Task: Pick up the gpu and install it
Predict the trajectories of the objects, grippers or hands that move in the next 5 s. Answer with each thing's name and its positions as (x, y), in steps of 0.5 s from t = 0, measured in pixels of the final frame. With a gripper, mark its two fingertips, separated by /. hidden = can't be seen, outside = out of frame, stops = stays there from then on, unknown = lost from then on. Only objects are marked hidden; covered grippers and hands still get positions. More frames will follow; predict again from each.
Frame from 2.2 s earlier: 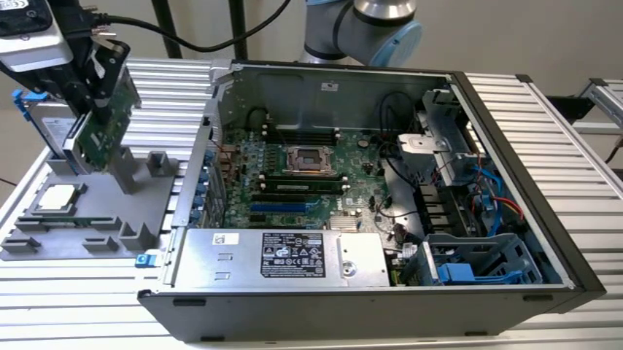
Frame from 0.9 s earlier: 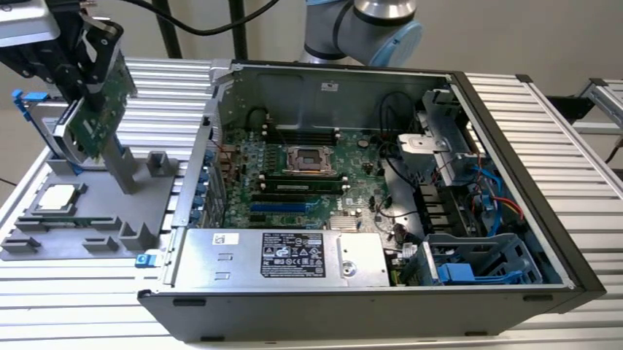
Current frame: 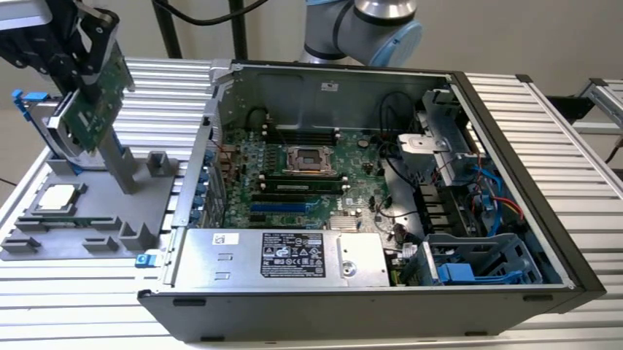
green and black graphics card: (90, 102) (87, 99) (87, 97) (90, 97) (94, 98) (101, 98) (108, 99) (115, 99) (123, 99) (130, 99) (138, 99)
gripper: (91, 99)/(91, 99) (88, 95)/(88, 95) (88, 94)/(88, 94) (90, 93)/(90, 93) (95, 93)/(95, 93) (102, 93)/(102, 93) (109, 93)/(109, 93) (117, 94)/(117, 94) (125, 94)/(125, 94) (133, 94)/(133, 94) (141, 94)/(141, 94)

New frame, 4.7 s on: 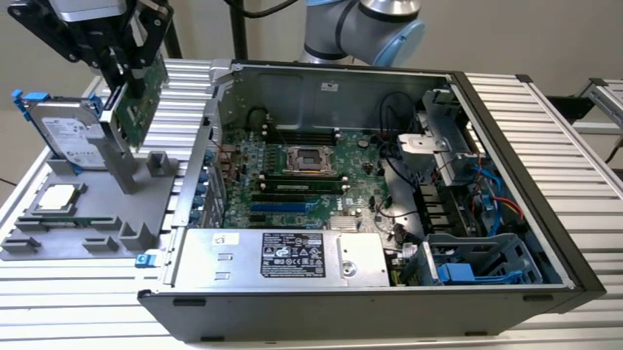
green and black graphics card: (133, 99) (142, 99) (151, 99) (159, 100) (167, 100) (175, 100) (183, 100) (191, 100) (198, 100) (204, 101) (211, 101)
gripper: (136, 94)/(136, 94) (144, 94)/(144, 94) (153, 94)/(153, 94) (160, 94)/(160, 94) (168, 94)/(168, 94) (175, 94)/(175, 94) (184, 94)/(184, 94) (194, 94)/(194, 94) (201, 94)/(201, 94) (207, 94)/(207, 94) (214, 95)/(214, 95)

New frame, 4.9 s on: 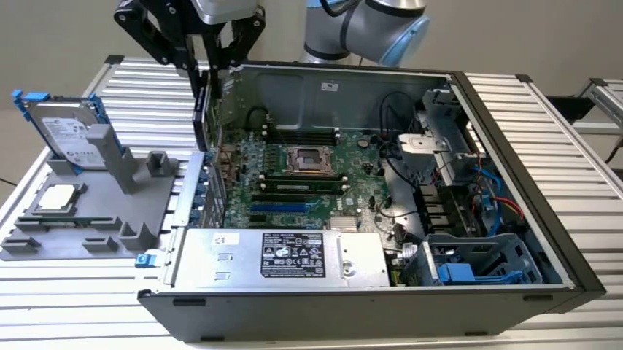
green and black graphics card: (209, 101) (216, 101) (223, 101) (231, 101) (239, 101) (247, 101) (256, 101) (265, 102) (273, 102) (280, 102) (288, 102)
gripper: (213, 95)/(213, 95) (220, 95)/(220, 95) (227, 95)/(227, 95) (235, 95)/(235, 95) (243, 95)/(243, 95) (251, 96)/(251, 96) (259, 96)/(259, 96) (267, 96)/(267, 96) (274, 96)/(274, 96) (281, 97)/(281, 97) (289, 97)/(289, 97)

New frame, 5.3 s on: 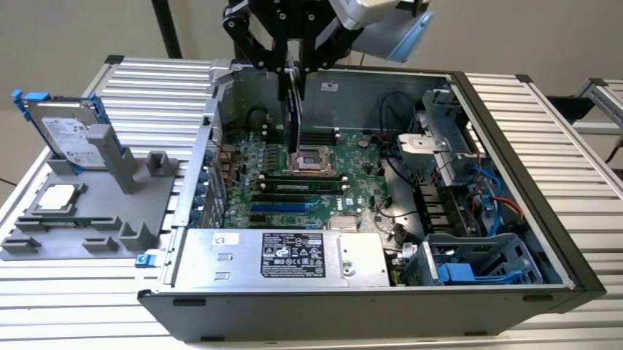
green and black graphics card: (293, 102) (299, 102) (303, 102) stops
gripper: (293, 97)/(293, 97) (300, 97)/(300, 97) (305, 97)/(305, 97) stops

